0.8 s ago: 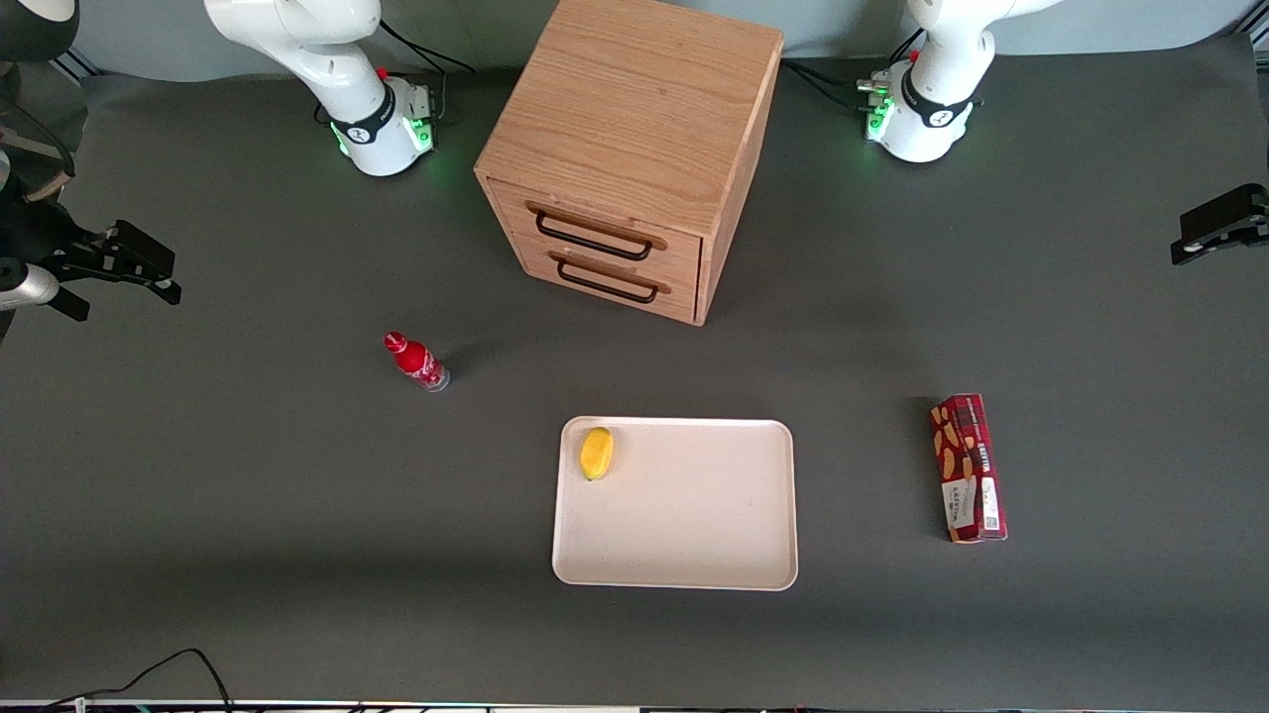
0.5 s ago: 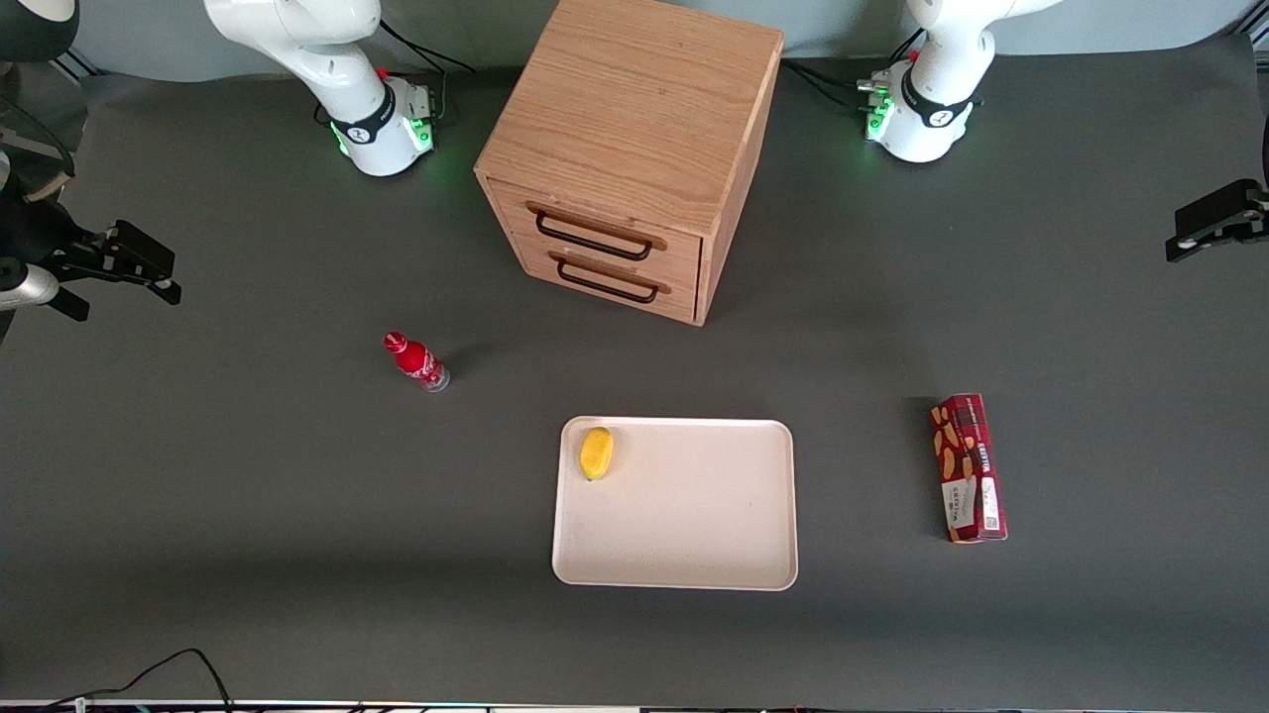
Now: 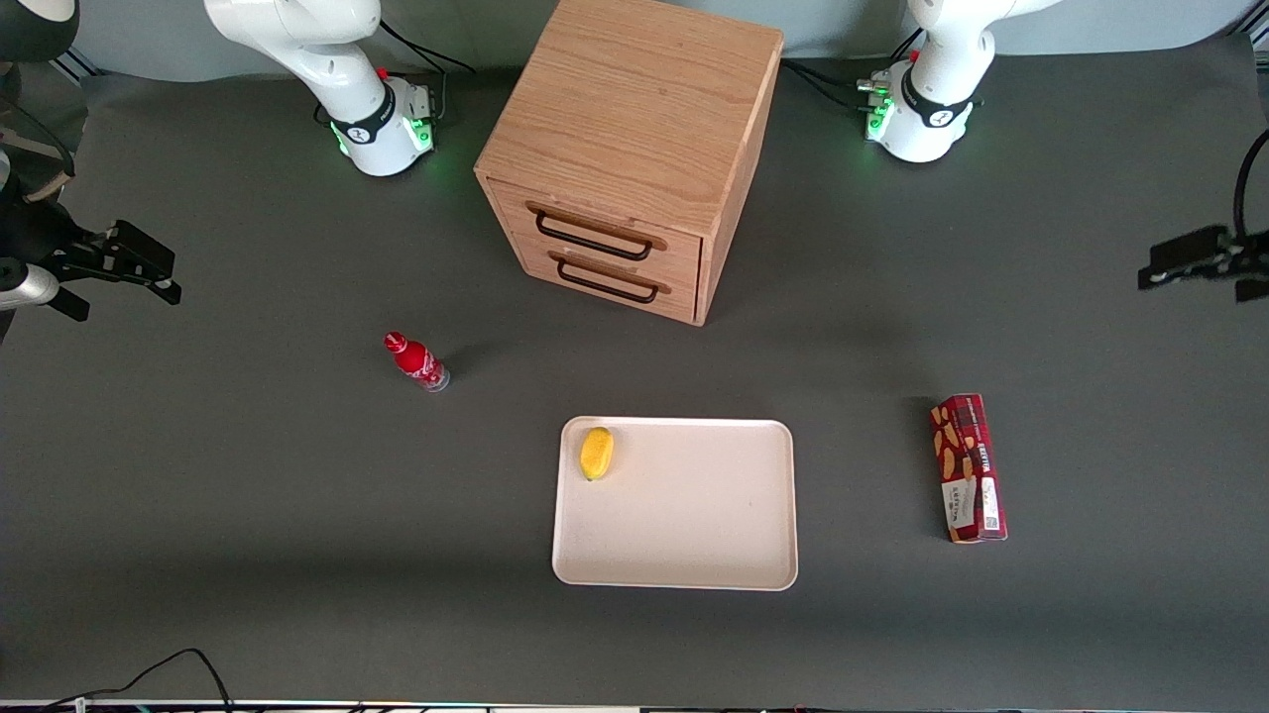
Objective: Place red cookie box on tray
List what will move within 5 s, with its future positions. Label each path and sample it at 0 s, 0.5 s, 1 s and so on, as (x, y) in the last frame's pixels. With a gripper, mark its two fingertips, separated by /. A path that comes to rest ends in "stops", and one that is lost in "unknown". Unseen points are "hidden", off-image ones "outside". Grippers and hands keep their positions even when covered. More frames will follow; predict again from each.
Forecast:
red cookie box: (968, 467) (968, 467) (968, 467) (968, 468) (974, 469) (974, 479) (887, 473) (813, 473) (761, 475) stops
gripper: (1139, 284)/(1230, 295) (1058, 437)/(1134, 448) (979, 502)/(1047, 511) (953, 495)/(1013, 503) (969, 490)/(988, 492) (981, 503)/(991, 504) (888, 495)/(899, 494) (771, 489)/(781, 488) (760, 493)/(769, 494) (752, 497)/(780, 497) (813, 500)/(879, 493)

